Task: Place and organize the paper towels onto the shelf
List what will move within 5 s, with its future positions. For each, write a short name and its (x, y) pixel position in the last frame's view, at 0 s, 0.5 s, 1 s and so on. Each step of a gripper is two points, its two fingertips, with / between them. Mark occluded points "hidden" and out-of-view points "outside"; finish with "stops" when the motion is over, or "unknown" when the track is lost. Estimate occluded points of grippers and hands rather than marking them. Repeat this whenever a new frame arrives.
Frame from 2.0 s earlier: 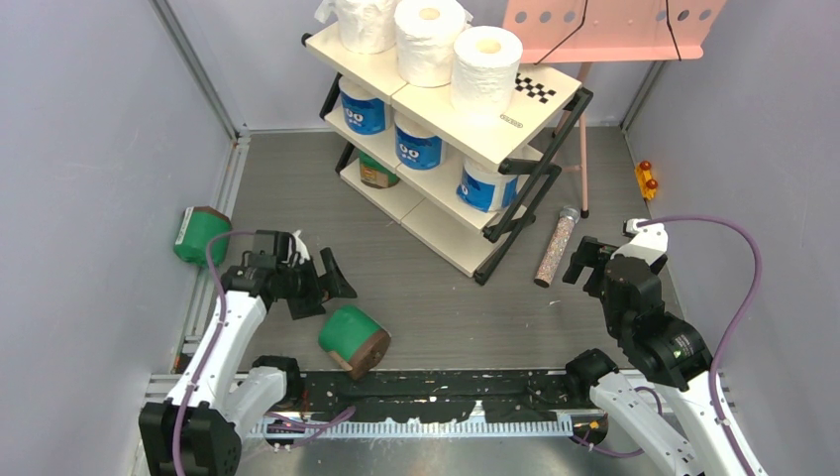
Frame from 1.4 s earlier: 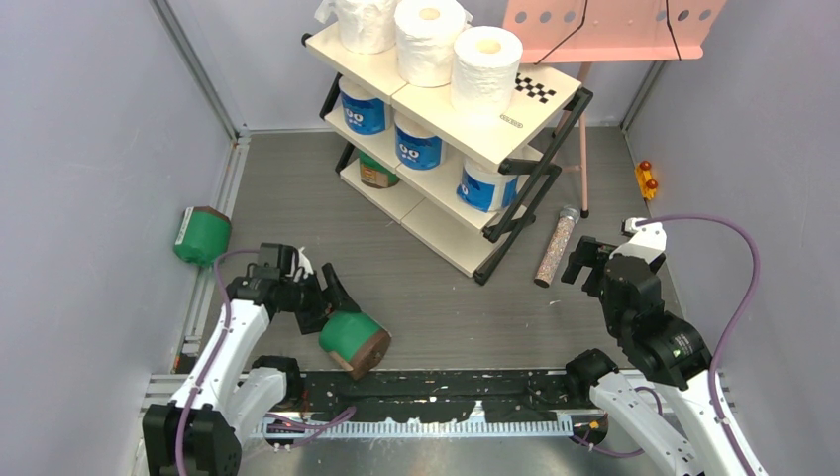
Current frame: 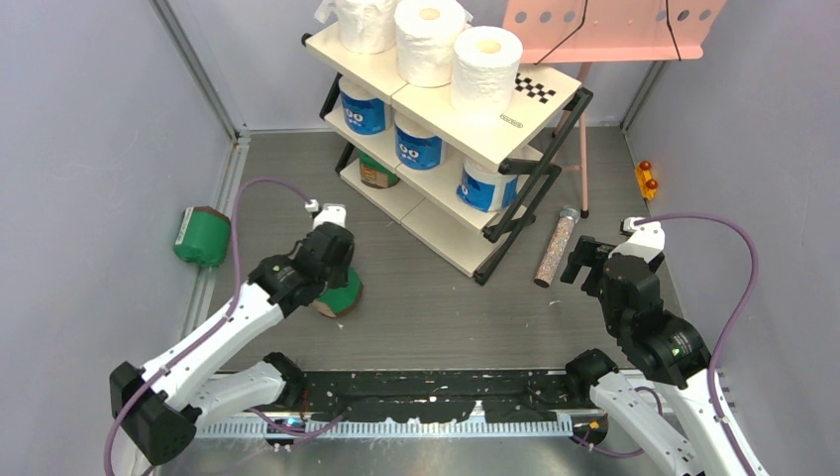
green wrapped paper roll: (337, 288) (340, 291) (340, 291) (340, 291) (347, 281) (371, 230) (394, 204) (404, 193) (408, 190) stops
robot's left gripper: (327, 268)/(340, 268) (320, 273)/(354, 276) (297, 273)/(335, 263) (304, 296)/(335, 282) (319, 290)/(334, 282) (344, 240)/(357, 232) (374, 205)/(387, 197) (383, 197)/(397, 186) (386, 193)/(404, 179) (381, 196)/(402, 178) (324, 206)/(348, 185)
robot's right gripper: (572, 254)/(616, 264) (572, 254)/(617, 264) (587, 238)/(635, 248) (607, 237)/(656, 251) (610, 240)/(659, 255) (623, 247)/(670, 267) stops

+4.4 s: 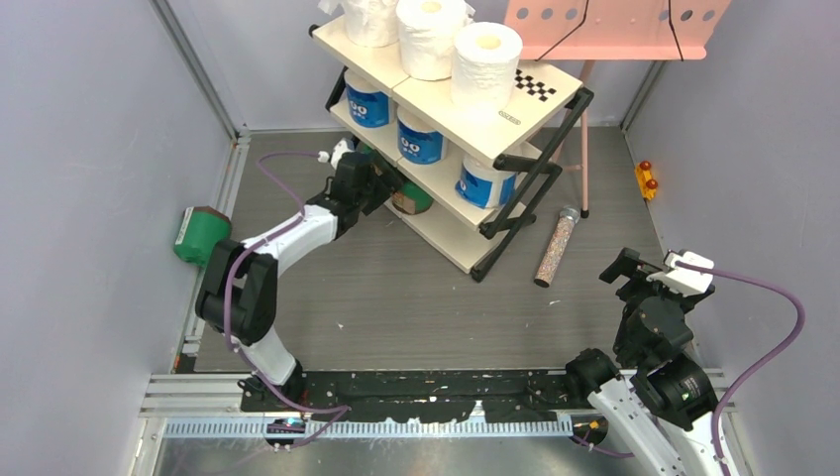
green wrapped paper roll: (202, 235) (202, 235) (202, 235) (202, 235) (202, 235) (204, 233) (207, 225) (237, 216) (291, 238) (354, 249) (408, 235)
robot's left gripper: (382, 196)/(403, 178) (344, 203)/(366, 184) (231, 254)/(249, 222) (196, 272)/(205, 234) (197, 265)/(202, 229) (202, 251)/(206, 224) (206, 232)/(206, 223) (234, 220)/(237, 211) (286, 235)/(294, 228) (342, 251)/(352, 250) (405, 235)/(415, 237)
robot's right gripper: (626, 249)/(673, 270) (626, 249)/(673, 269) (622, 248)/(669, 268) (616, 247)/(663, 265) stops

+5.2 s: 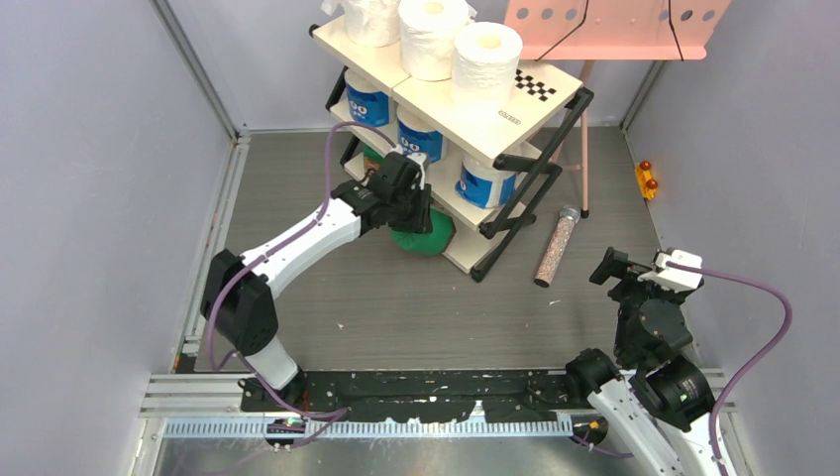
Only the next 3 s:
green wrapped paper roll: (423, 229) (434, 227) (445, 225) (458, 219) stops
robot's left gripper: (419, 227)/(430, 228) (431, 220)/(443, 222) (428, 222)/(452, 225) (418, 216)/(446, 219) (326, 223)/(360, 213) (206, 270)/(246, 246) (198, 294)/(239, 267)

